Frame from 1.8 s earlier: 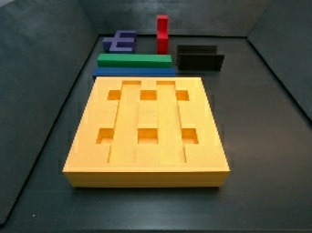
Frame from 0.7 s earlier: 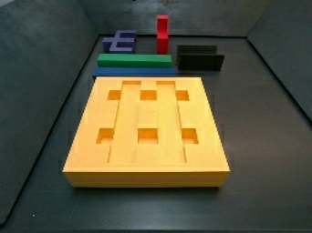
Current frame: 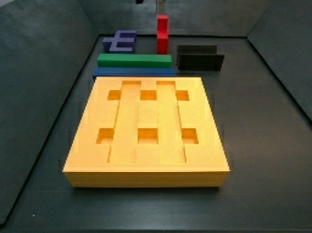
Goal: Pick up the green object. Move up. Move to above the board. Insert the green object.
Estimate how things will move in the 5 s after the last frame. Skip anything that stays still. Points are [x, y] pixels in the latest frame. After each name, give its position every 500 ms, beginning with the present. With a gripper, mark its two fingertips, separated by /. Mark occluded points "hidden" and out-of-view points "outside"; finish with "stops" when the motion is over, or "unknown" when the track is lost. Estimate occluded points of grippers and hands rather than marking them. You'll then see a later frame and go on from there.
green rectangular bar: [135, 60] [135, 60] [135, 60] [135, 60] [135, 60] [135, 60] [135, 60] [136, 60] [136, 60] [136, 60] [135, 51]
white robot gripper: [160, 16]/[160, 11] [153, 28]/[154, 21] [147, 43]/[148, 34] [140, 58]/[142, 47] [133, 65]/[136, 54] [133, 68]/[135, 57] [132, 68]/[134, 58] [134, 67]/[135, 60] [134, 67]/[135, 60] [134, 67]/[135, 60] [134, 57]/[135, 51]

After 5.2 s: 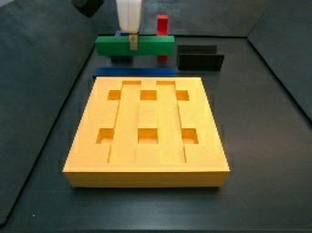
green rectangular bar: [135, 46] hidden hidden hidden hidden hidden hidden [126, 8] [115, 37] [121, 68] [122, 92]
white robot gripper: [134, 50]/[135, 45] outside outside outside outside outside outside outside [137, 28]/[102, 28] [139, 65]/[109, 65] [138, 90]/[110, 90]

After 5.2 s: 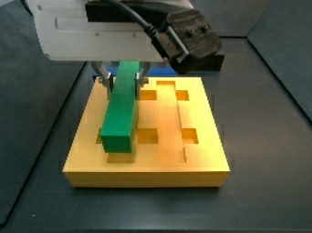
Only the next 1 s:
green rectangular bar: [122, 102] [124, 108] [125, 115]
white robot gripper: [137, 100]/[111, 100] [138, 106]/[112, 106] [139, 111]/[114, 111]

